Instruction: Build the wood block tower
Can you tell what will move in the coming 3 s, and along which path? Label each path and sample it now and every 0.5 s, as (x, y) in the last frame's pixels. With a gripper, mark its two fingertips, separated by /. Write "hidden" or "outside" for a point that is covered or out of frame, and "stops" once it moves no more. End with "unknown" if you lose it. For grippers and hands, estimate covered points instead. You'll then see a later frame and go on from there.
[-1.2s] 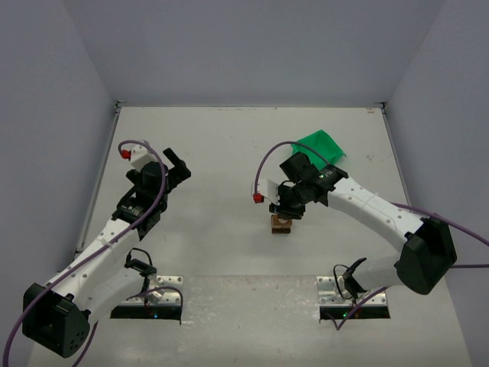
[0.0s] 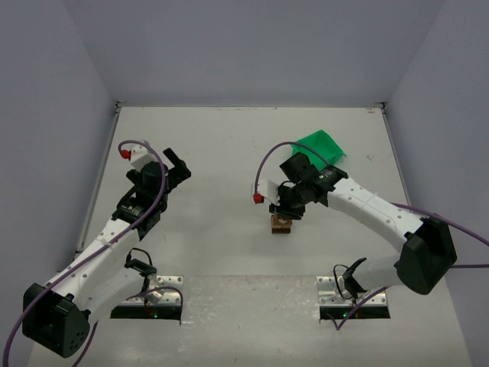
robot's right gripper: (283, 219)/(283, 212) (283, 220)/(283, 211) (283, 221)/(283, 211) (282, 222)/(284, 209) (281, 224)/(284, 196) (264, 156)/(283, 131) (309, 168)/(334, 171)

